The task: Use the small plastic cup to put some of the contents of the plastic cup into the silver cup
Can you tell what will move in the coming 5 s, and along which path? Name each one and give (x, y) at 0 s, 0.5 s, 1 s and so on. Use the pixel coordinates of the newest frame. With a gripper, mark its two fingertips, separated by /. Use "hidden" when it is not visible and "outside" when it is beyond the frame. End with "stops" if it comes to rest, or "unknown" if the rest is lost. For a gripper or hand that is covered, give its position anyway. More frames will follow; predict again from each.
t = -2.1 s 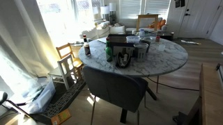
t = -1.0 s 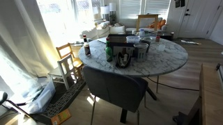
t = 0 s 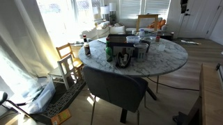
gripper: (183, 14)/(184, 12) (184, 26)/(186, 22) (182, 33)/(184, 27) (181, 35)/(183, 29) (176, 39)/(177, 33) (173, 47)/(174, 40) (173, 48)/(175, 41) (173, 48)/(174, 41) (170, 48)/(171, 40) (167, 50)/(167, 42) (165, 50)/(165, 42)

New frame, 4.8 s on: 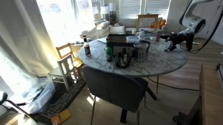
small translucent plastic measuring cup: (162, 48) (162, 48) (162, 48) (162, 48) (162, 48) (162, 48) (162, 48) (162, 47) (162, 46) (164, 45) (167, 44)
gripper: (166, 50)/(166, 42) (165, 50)/(165, 42) (165, 51)/(165, 42) (166, 51)/(166, 42) (167, 51)/(167, 45) (167, 51)/(168, 44) (167, 50)/(168, 45) (166, 49)/(166, 47) (166, 48)/(166, 48) (168, 49)/(168, 49) (173, 46)/(173, 45)

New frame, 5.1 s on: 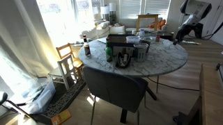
small translucent plastic measuring cup: (168, 43) (169, 40) (170, 36) (166, 34) (161, 33) (155, 33) (152, 34) (150, 36) (149, 36) stops
gripper: (174, 45)/(174, 45) (179, 36)/(179, 36) (180, 36)/(180, 36) (171, 32)/(171, 32) (164, 29)/(164, 29) (164, 29)/(164, 29) (160, 30)/(160, 30) (157, 33)/(157, 33) (156, 33)/(155, 33) (155, 33)/(155, 34) (154, 35)/(154, 36)

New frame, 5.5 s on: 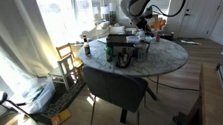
small translucent plastic measuring cup: (148, 39) (148, 39) (149, 39) (149, 39) (149, 39) (149, 39) (148, 38) (148, 36) (147, 34) (146, 31) (145, 31)
gripper: (153, 36)/(153, 37) (153, 36)/(153, 36) (154, 35)/(154, 35) (154, 36)/(154, 36) (155, 36)/(155, 36) (155, 35)/(155, 35) (155, 34)/(155, 34) (155, 34)/(155, 33) (155, 32)/(155, 32) (153, 30)/(153, 30) (153, 29)/(153, 29)

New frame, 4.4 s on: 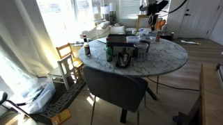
small translucent plastic measuring cup: (146, 32) (145, 31) (144, 32) (146, 37) (144, 40) (142, 41) (141, 41) (141, 41) (141, 41) (141, 40) (143, 39)
gripper: (153, 31)/(153, 31) (153, 29)/(153, 29) (152, 30)/(152, 30) (154, 34)/(154, 34) (152, 37)/(152, 37) (150, 37)/(150, 37) (149, 37)/(149, 37) (149, 37)/(149, 37) (149, 36)/(149, 36) (149, 35)/(149, 35) (151, 34)/(151, 34)

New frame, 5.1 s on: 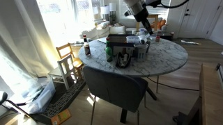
small translucent plastic measuring cup: (144, 39) (143, 38) (141, 37) (140, 36) (145, 29) (161, 20) (174, 18) (177, 18) (177, 17) (178, 18) (179, 20)
gripper: (151, 34)/(152, 34) (150, 33)/(151, 33) (148, 32)/(149, 32) (148, 32)/(148, 33) (152, 25)/(152, 25) (171, 16)/(171, 16) (187, 15)/(187, 15) (187, 18)/(187, 18) (187, 18)/(187, 18) (189, 16)/(189, 16) (189, 22)/(189, 21)

